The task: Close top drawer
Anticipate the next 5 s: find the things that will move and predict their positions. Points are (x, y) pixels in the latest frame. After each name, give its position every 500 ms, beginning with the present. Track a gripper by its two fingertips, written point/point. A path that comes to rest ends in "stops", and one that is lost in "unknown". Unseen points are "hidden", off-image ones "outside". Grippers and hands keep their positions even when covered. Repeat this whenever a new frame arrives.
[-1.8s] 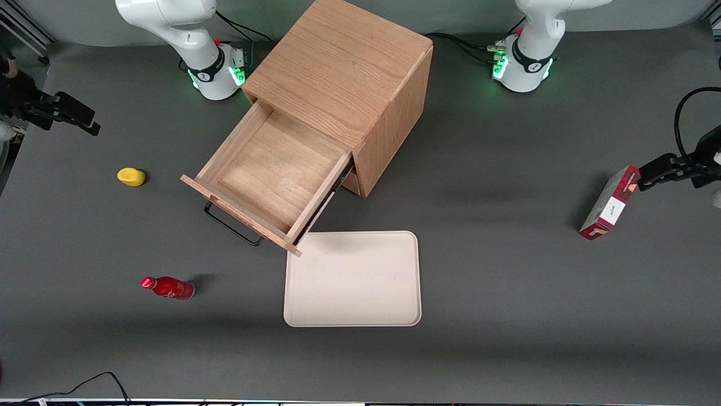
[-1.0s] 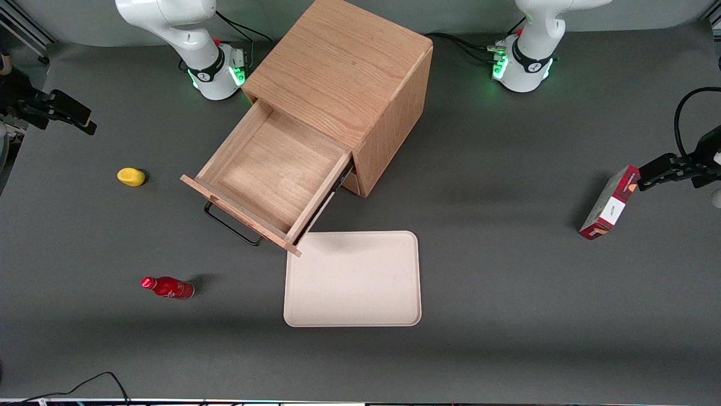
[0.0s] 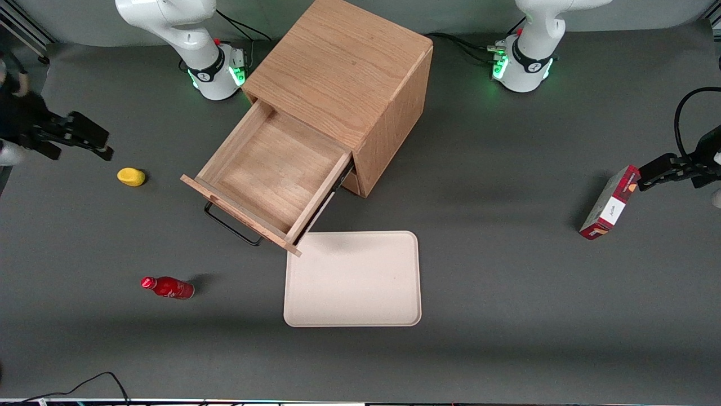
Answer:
gripper: (61, 155)/(109, 156) (105, 180)/(153, 174) (109, 189)/(156, 169) (127, 207)/(160, 169) (136, 211)/(162, 169) (157, 228)/(178, 189) (184, 243)/(203, 211) (196, 253)/(217, 224) (204, 249)/(224, 223) (209, 245)/(230, 220) (212, 241)/(233, 217)

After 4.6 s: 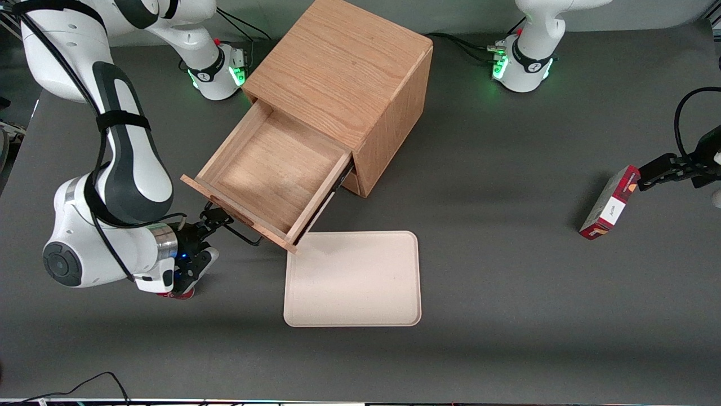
wooden top drawer: (274, 175) (281, 166) (288, 156) (295, 147) (306, 131) (317, 115) (322, 108) (325, 104) stops
gripper: (210, 244)/(231, 220) (212, 238)/(233, 214) (218, 224)/(239, 201) (229, 207)/(251, 185) (242, 191)/(264, 169) (255, 174)/(277, 152) (268, 161)/(291, 141) (271, 154)/(295, 135) (269, 153)/(294, 133) (227, 150)/(259, 129) (104, 96)/(153, 93)

